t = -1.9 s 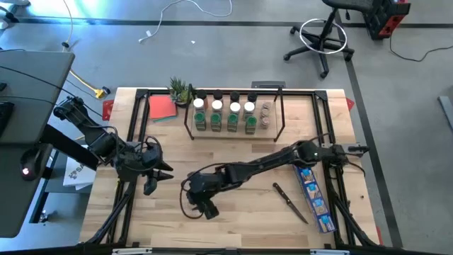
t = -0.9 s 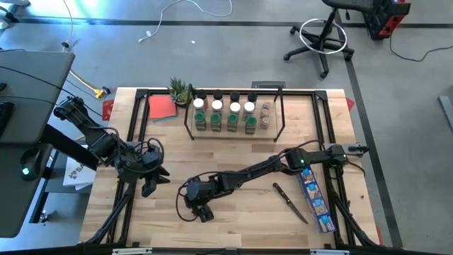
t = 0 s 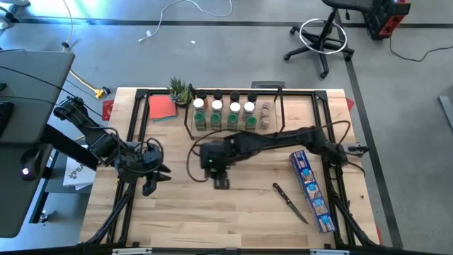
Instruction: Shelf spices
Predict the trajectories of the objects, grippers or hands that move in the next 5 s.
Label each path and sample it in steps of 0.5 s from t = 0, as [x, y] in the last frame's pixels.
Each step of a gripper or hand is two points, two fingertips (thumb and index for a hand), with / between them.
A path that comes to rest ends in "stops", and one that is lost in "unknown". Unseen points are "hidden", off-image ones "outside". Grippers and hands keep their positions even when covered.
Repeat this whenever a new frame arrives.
robot's left gripper: [171, 172]/[171, 179] [174, 164]/[174, 171] stops
robot's right gripper: [211, 177]/[211, 169] [253, 157]/[256, 150] [255, 132]/[259, 128] [255, 136]/[258, 130] [259, 134]/[263, 128] [260, 131]/[265, 125] [260, 131]/[265, 124] [263, 132]/[268, 123] [268, 133]/[273, 123] [269, 145]/[271, 139] [268, 136]/[269, 136]

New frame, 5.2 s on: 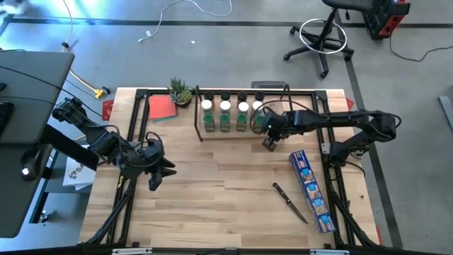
robot's left gripper: [175, 166]/[176, 172] [178, 157]/[181, 161] [198, 144]/[198, 144] [198, 132]/[198, 132] [198, 130]/[198, 130] [188, 132]/[188, 132] [183, 129]/[183, 129] [184, 129]/[184, 129] [189, 120]/[189, 120] [190, 120]/[190, 120] [184, 117]/[184, 117]
robot's right gripper: [269, 134]/[270, 133] [267, 134]/[267, 134] [262, 128]/[262, 127] [267, 130]/[267, 130] [268, 132]/[268, 132] [303, 137]/[303, 136] [312, 150]/[312, 150] [304, 163]/[303, 162] [302, 167]/[301, 166] [289, 158]/[289, 158] [283, 148]/[283, 147]

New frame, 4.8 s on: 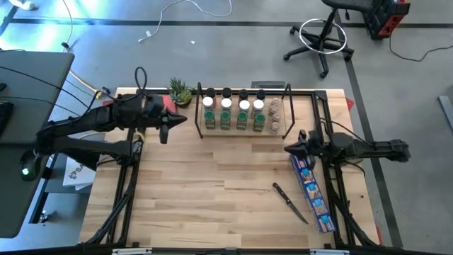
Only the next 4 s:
human hand: outside outside outside outside outside outside outside [1, 231]/[9, 226] [14, 183]/[26, 180]
robot's left gripper: [188, 119]/[188, 119] [186, 121]/[186, 121] [189, 125]/[189, 125] [172, 121]/[172, 121] [166, 128]/[166, 128] [178, 139]/[178, 139] [179, 151]/[179, 151] stops

